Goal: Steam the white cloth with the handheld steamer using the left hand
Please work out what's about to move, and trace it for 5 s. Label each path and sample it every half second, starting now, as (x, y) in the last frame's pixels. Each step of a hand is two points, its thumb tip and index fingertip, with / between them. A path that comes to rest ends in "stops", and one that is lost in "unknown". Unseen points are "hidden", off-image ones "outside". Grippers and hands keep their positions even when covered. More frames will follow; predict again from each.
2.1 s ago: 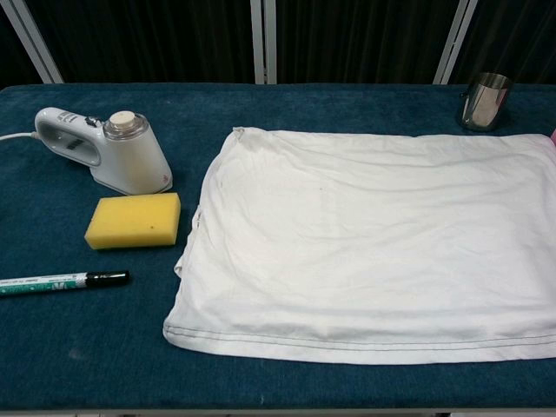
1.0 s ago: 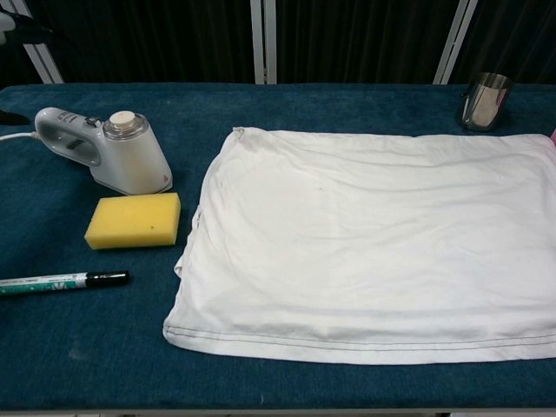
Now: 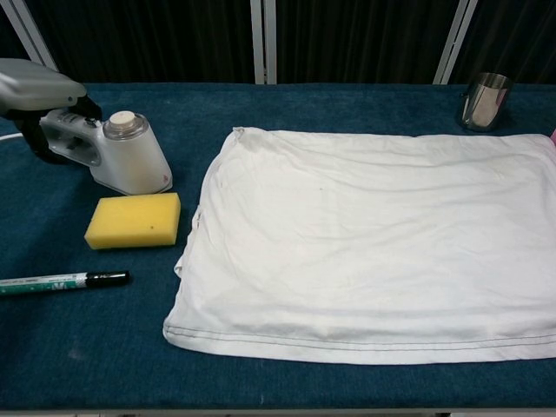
white handheld steamer: (113, 151) (114, 154) (111, 157) (133, 137) (178, 120) (250, 159) (257, 182) (217, 155) (241, 173) (266, 190) (236, 170)
left robot hand: (66, 162)/(97, 123) (79, 167)/(100, 131) (81, 174)/(95, 141) (104, 159)/(112, 124) (148, 142)/(154, 106) (216, 168)/(235, 137) (226, 193)/(248, 166) (190, 173)/(205, 143) (210, 190)/(225, 157) (234, 206)/(250, 172) (209, 189)/(220, 158)
right robot hand: outside outside outside outside (540, 196)/(546, 188) (506, 240)/(511, 232) (500, 249)/(505, 241) (498, 248)/(504, 240) (500, 246)/(506, 239) (503, 246)/(509, 238) (506, 245)/(512, 237)

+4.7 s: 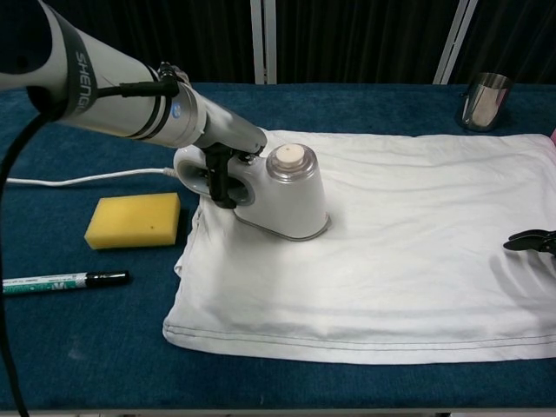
white handheld steamer: (263, 189) (218, 157) (242, 165) (253, 193) (258, 196) (252, 184) (253, 203) (245, 163) (152, 119) (116, 142) (116, 143)
left robot hand: (234, 206)/(248, 172) (193, 178)/(202, 149) (216, 183)/(227, 154) (223, 210)/(242, 178) (227, 213)/(250, 179) (224, 203)/(244, 168) (222, 222)/(244, 186) (214, 186)/(229, 146) (133, 146)/(132, 108) (94, 149)/(98, 122) (88, 150)/(104, 106)
right robot hand: (503, 246)/(509, 238) (507, 244)/(513, 237) (508, 245)/(514, 238) (507, 247)/(513, 239) (510, 246)/(516, 239) (512, 244)/(518, 237) (512, 244)/(518, 237) (516, 239)/(523, 232) (539, 210)/(545, 203) (553, 192)/(554, 189) outside

